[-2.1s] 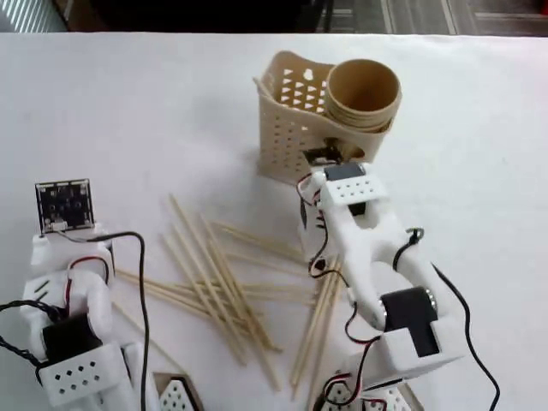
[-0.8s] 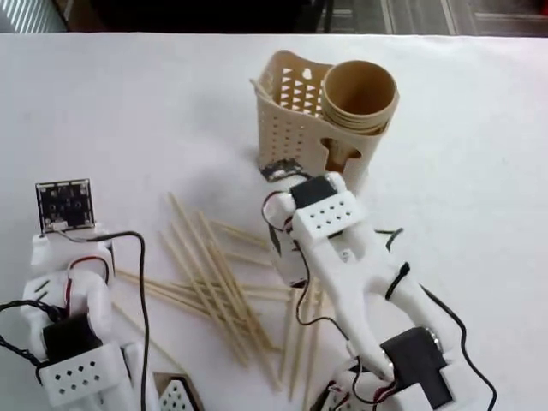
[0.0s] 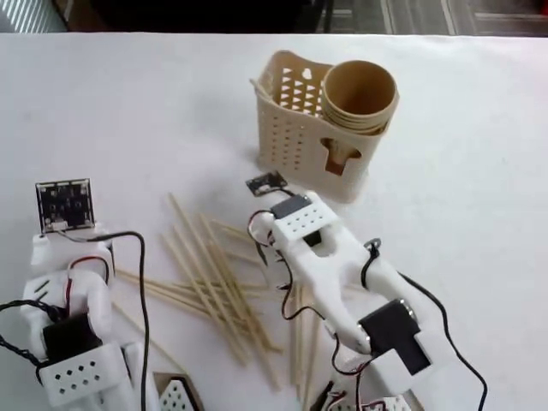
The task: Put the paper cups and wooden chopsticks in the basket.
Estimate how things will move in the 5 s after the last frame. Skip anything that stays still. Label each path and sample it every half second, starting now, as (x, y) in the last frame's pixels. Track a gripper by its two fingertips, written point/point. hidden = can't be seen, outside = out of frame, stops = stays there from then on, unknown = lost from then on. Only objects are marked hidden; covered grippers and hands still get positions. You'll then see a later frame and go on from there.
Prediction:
wooden chopstick: (298, 317) (291, 245) (285, 173) (278, 101) (301, 51) (307, 39) (304, 64) (287, 98) stops
wooden chopstick: (300, 330) (292, 263) (284, 196) (276, 128) (298, 69) (299, 59) (313, 73) hidden hidden (313, 105) (313, 105)
wooden chopstick: (313, 351) (322, 353) (331, 354) (341, 355) stops
left gripper: (86, 235)/(94, 235) (86, 235)/(94, 235) (86, 235)/(94, 235) (86, 235)/(94, 235) (86, 235)/(94, 235) (86, 235)/(94, 235) (86, 233)/(95, 233) (92, 226)/(104, 227) (123, 233)/(147, 237) (154, 240)/(190, 248) (167, 261)/(202, 267)
right gripper: (293, 287)/(305, 284) (286, 227)/(298, 224) (279, 167)/(291, 164) (272, 107)/(283, 104) (297, 19)/(312, 19) (311, 8)/(329, 7) (312, 53)/(340, 50) (302, 136)/(332, 130) (316, 175)/(341, 171) (330, 214)/(351, 212) (330, 214)/(351, 212)

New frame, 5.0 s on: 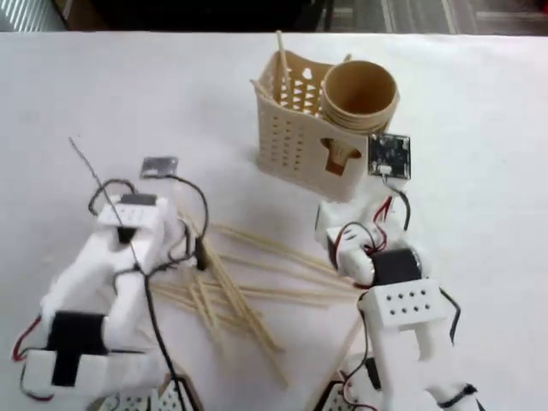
wooden chopstick: (287, 98) (287, 98) (287, 98) (287, 98) (287, 98) (287, 98) (288, 98) (295, 97) stops
wooden chopstick: (197, 301) (183, 310) (178, 298) (187, 278) (180, 277) (167, 266) (155, 253) stops
wooden chopstick: (204, 291) (183, 296) (172, 278) (170, 223) (188, 138) (227, 92) (265, 68) (287, 90) (296, 96) (305, 102) (307, 103)
left gripper: (167, 261)/(202, 267) (175, 258)/(188, 260) (169, 240)/(178, 241) (173, 177)/(181, 179) (198, 87)/(206, 90) (237, 45)/(245, 48) (270, 22)/(284, 24) (274, 26)/(310, 21) (223, 88)/(253, 89) (173, 150)/(196, 156) (174, 223)/(200, 232)

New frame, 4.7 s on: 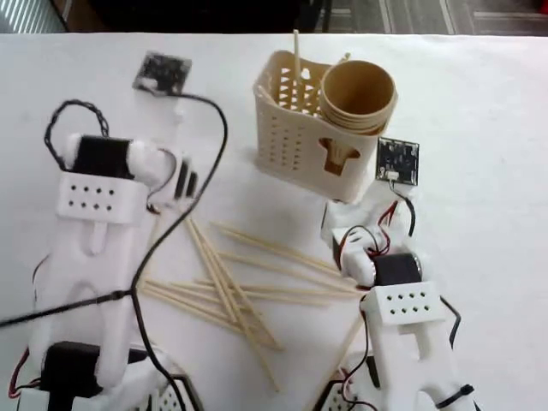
wooden chopstick: (205, 257) (205, 257) (205, 257) (206, 258) (207, 254) (204, 218) (195, 128) (231, 73) (266, 65) (289, 73) (291, 94)
wooden chopstick: (241, 318) (241, 318) (241, 318) (234, 321) (208, 318) (210, 278) (204, 276) (200, 274) stops
left gripper: (163, 184)/(188, 193) (181, 248)/(208, 259) (197, 267)/(231, 278) (202, 271)/(229, 279) (205, 252)/(215, 254) (205, 205)/(213, 208) (198, 98)/(206, 101) (240, 39)/(248, 41) (275, 31)/(284, 33) (284, 30)/(320, 24) (227, 43)/(255, 39)

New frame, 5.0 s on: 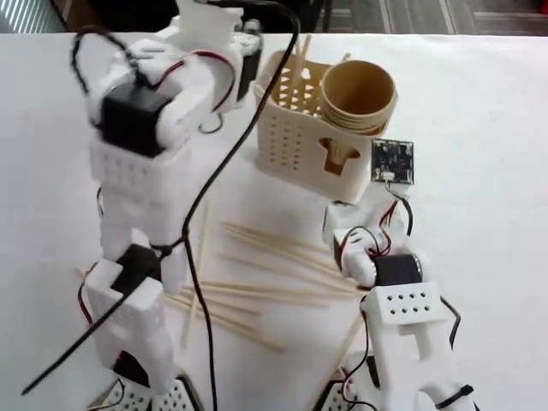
wooden chopstick: (291, 94) (301, 103) (301, 103) (301, 103) (301, 103) (301, 103) (301, 103) (301, 103) (301, 103) (301, 103) hidden
wooden chopstick: (289, 242) (289, 242) (289, 242) (289, 242) (288, 243) (285, 244) (282, 242) (279, 239) (258, 202) (251, 141) (274, 82)
wooden chopstick: (289, 256) (289, 256) (289, 256) (289, 256) (289, 255) (287, 253) (285, 251) (282, 249) (269, 224) (261, 221) (259, 222)
left gripper: (227, 43)/(255, 39) (150, 30)/(176, 26) (127, 102)/(146, 100) (105, 175)/(116, 174) (103, 211)/(111, 211) (114, 222)/(122, 222) (118, 227)/(127, 227) stops
right gripper: (337, 208)/(358, 208) (330, 219)/(351, 211) (308, 238)/(328, 224) (287, 256)/(305, 237) (275, 259)/(289, 240) (269, 250)/(278, 236) (265, 243)/(272, 232) (262, 236)/(268, 227) (250, 200)/(257, 193) (234, 125)/(243, 118) (262, 50)/(272, 46)

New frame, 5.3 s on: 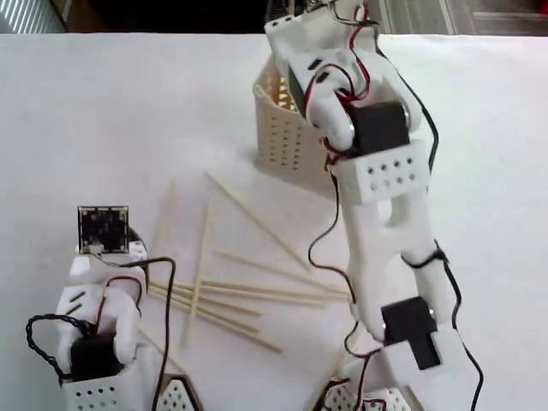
wooden chopstick: (293, 47) (298, 76) (300, 97) stops
wooden chopstick: (259, 222) (259, 222) (259, 222) (259, 222) (261, 223) (273, 232) (285, 249) (281, 259) (278, 260) (273, 254) (274, 247)
left gripper: (118, 227)/(127, 227) (112, 226)/(121, 226) (103, 225)/(111, 225) stops
right gripper: (284, 7)/(295, 4) (275, 73)/(298, 64) (261, 171)/(284, 156) (256, 214)/(275, 195) (258, 239)/(274, 219) (274, 245)/(288, 226) (283, 263)/(293, 242) (272, 277)/(281, 255) (269, 267)/(275, 254) (267, 256)/(272, 249) (270, 249)/(276, 243)

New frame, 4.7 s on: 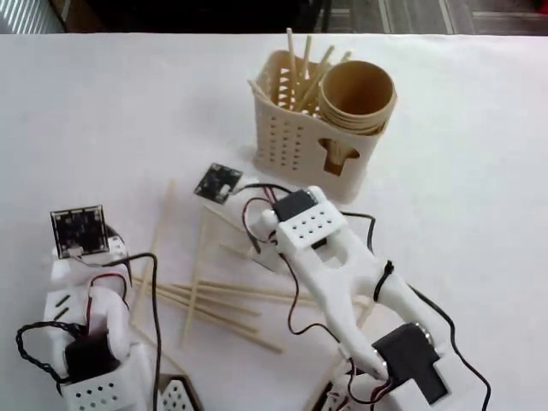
wooden chopstick: (153, 253) (153, 253) (153, 253) (153, 253) (153, 253) (148, 249) (128, 215) (111, 203) (112, 214) (121, 227) (122, 231)
wooden chopstick: (270, 250) (277, 246) (284, 241) (287, 240) (287, 241) (287, 243) (287, 243) (280, 239) (269, 181) (257, 90) (291, 47)
left gripper: (98, 225)/(106, 225) (103, 226)/(113, 227) (108, 227)/(119, 229) (116, 219)/(136, 228) (141, 227)/(166, 238) (150, 227)/(165, 234) (131, 198)/(141, 203) (111, 194)/(120, 198) (109, 205)/(118, 207) (117, 212)/(126, 212) (119, 214)/(128, 214)
right gripper: (265, 253)/(271, 246) (273, 247)/(279, 241) (280, 242)/(286, 236) (283, 240)/(289, 235) (283, 240)/(289, 235) (283, 243)/(290, 238) (283, 244)/(290, 239) (278, 241)/(285, 236) (266, 185)/(275, 180) (253, 94)/(264, 89) (279, 7)/(291, 4)

